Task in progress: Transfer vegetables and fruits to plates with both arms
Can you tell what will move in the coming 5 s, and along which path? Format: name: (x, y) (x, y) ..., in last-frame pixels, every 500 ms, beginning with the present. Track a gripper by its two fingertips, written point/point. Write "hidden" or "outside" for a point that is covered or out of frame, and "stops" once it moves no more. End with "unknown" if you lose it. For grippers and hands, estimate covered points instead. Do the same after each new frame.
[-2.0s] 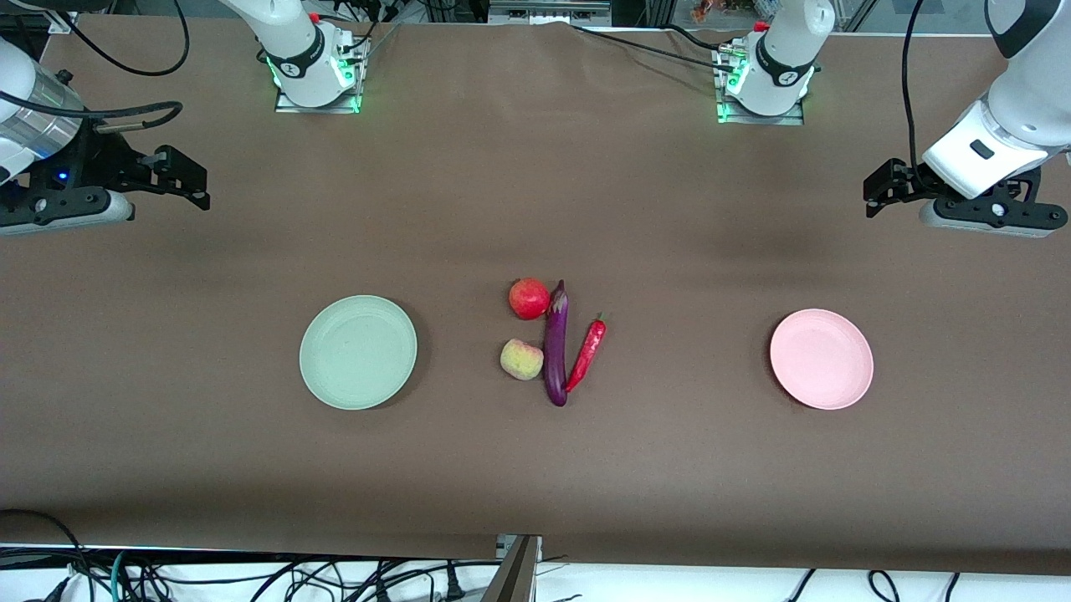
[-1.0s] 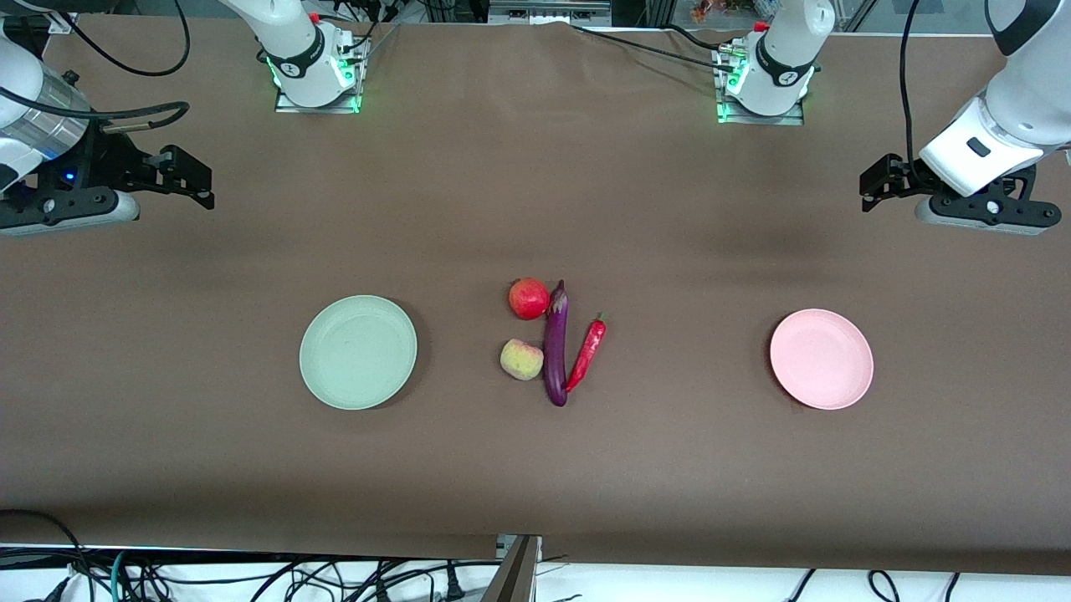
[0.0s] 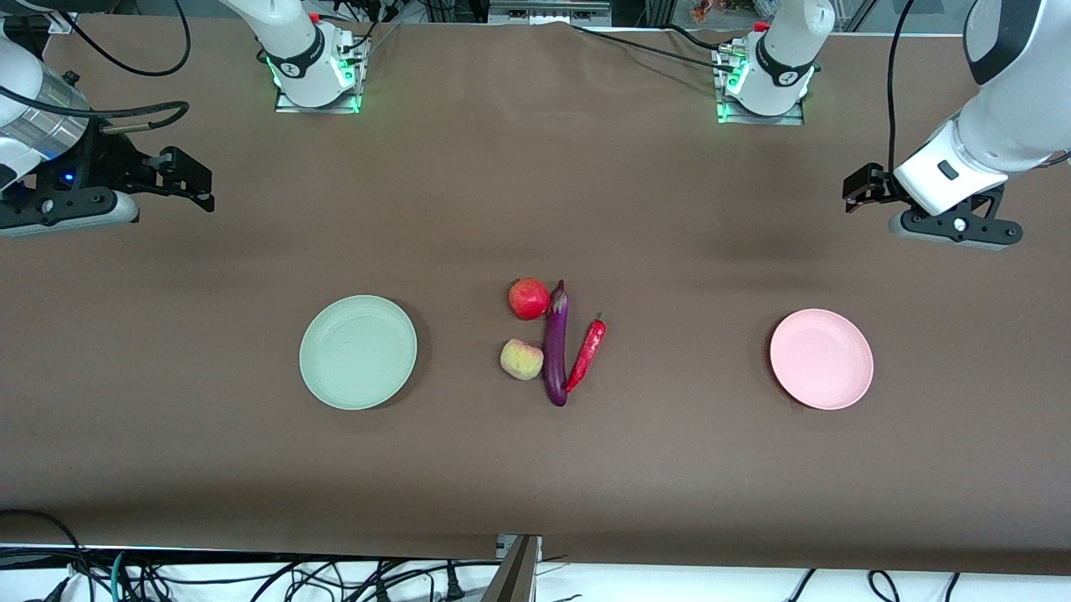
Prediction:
red chili pepper: (586, 353) (586, 353) (586, 353) (586, 353) (586, 353) (589, 354) (627, 361) (715, 370) hidden hidden hidden
robot's left gripper: (848, 207)/(912, 216) (782, 235)/(841, 252) (642, 292)/(690, 315) (586, 322)/(626, 346) (571, 323)/(607, 347) (582, 337)/(596, 347) (627, 344)/(639, 351) (749, 335)/(765, 340) (802, 334)/(818, 337) (797, 329)/(830, 335) (754, 324)/(803, 338)
robot's right gripper: (141, 217)/(209, 208) (141, 219)/(210, 209) (140, 221)/(209, 210) (140, 221)/(209, 211) (145, 229)/(214, 218) (169, 234)/(236, 222) (229, 250)/(290, 236) (355, 272)/(410, 271) (489, 298)/(535, 305) (498, 309)/(542, 318) (510, 304)/(552, 312)

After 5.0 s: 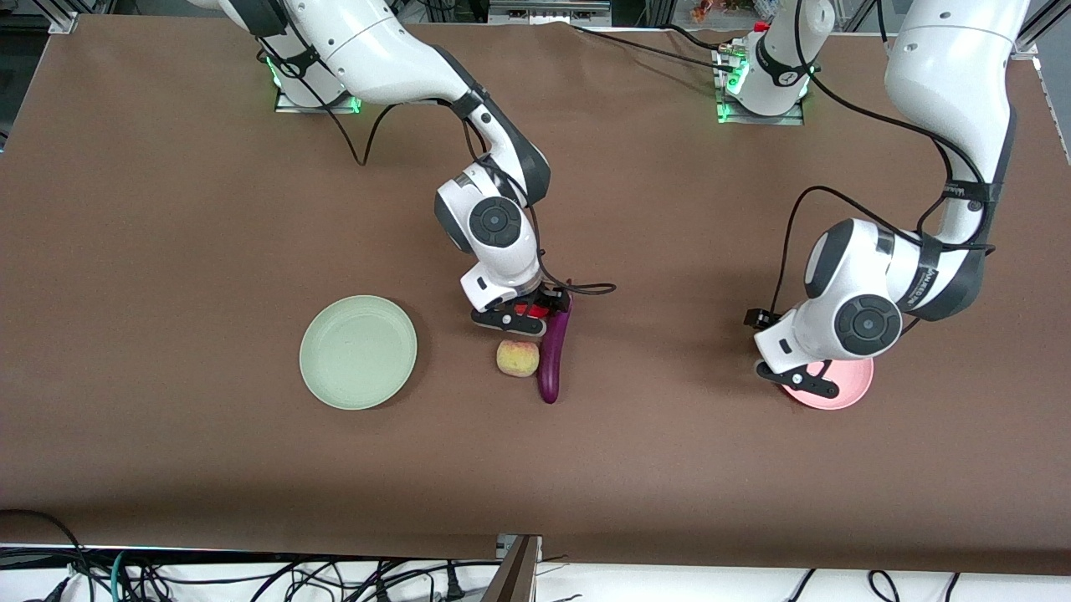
red pomegranate: (530, 301) (530, 301) (516, 298) (425, 318) (344, 337) (348, 346) hidden (348, 346) stops
purple eggplant: (554, 343) (554, 343) (554, 343) (554, 343) (554, 343) (554, 343) (554, 343) (572, 350) (624, 356) (695, 354) (759, 355)
robot's left gripper: (757, 324)/(805, 338) (737, 323)/(786, 339) (722, 319)/(770, 334) (643, 299)/(689, 312) (555, 301)/(598, 316) (539, 315)/(580, 331) (535, 317)/(567, 330) (555, 330)/(569, 336) (619, 337)/(635, 341) (672, 334)/(689, 338) (753, 339)/(770, 344)
robot's right gripper: (510, 304)/(552, 312) (507, 302)/(545, 310) (494, 296)/(532, 304) (398, 313)/(440, 315) (319, 348)/(360, 347) (323, 353)/(368, 352) (348, 355)/(395, 355) (421, 340)/(468, 348) (476, 337)/(520, 346) (503, 348)/(546, 352) (498, 356)/(542, 357)

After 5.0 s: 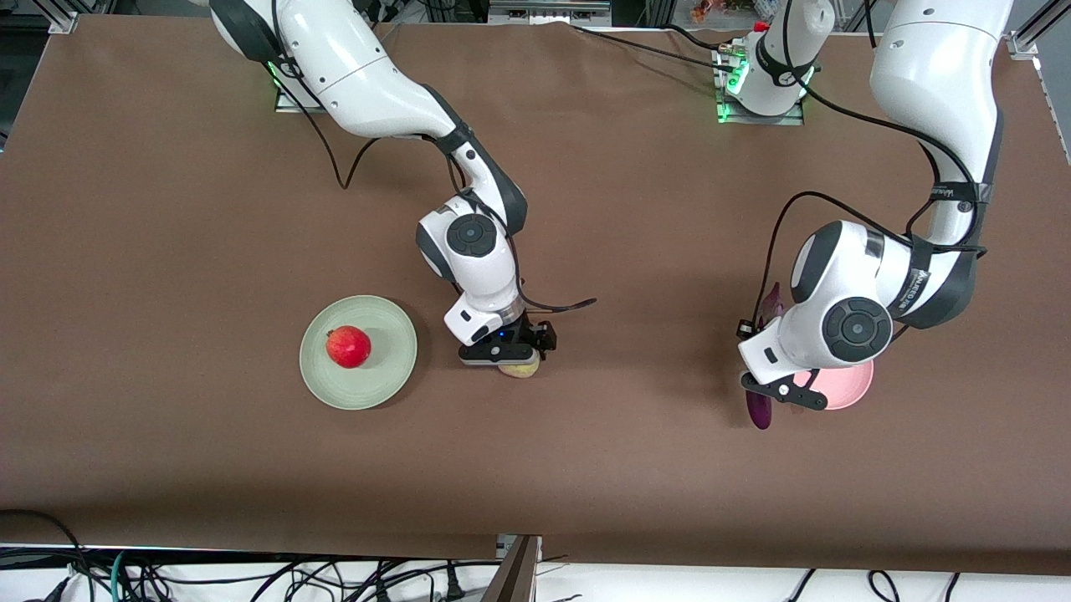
yellow peach: (519, 358) (517, 358) (511, 358) hidden hidden hidden hidden (378, 353) stops
purple eggplant: (763, 356) (808, 355) (833, 351) (831, 348) (820, 340) (816, 337) stops
robot's left gripper: (756, 339)/(773, 344) (805, 335)/(822, 342) (833, 332)/(850, 340) (831, 329)/(848, 338) (820, 326)/(861, 346) (803, 303)/(854, 326) (793, 264)/(857, 274) (874, 217)/(947, 213) (848, 220)/(918, 219) (847, 220)/(917, 219) unknown
robot's right gripper: (497, 357)/(541, 357) (494, 360)/(538, 359) (487, 365)/(532, 364) (495, 364)/(529, 363) (427, 367)/(464, 364) (360, 372)/(395, 367) (351, 370)/(396, 364) (310, 330)/(365, 323) (219, 225)/(285, 217) (122, 175)/(191, 163) unknown

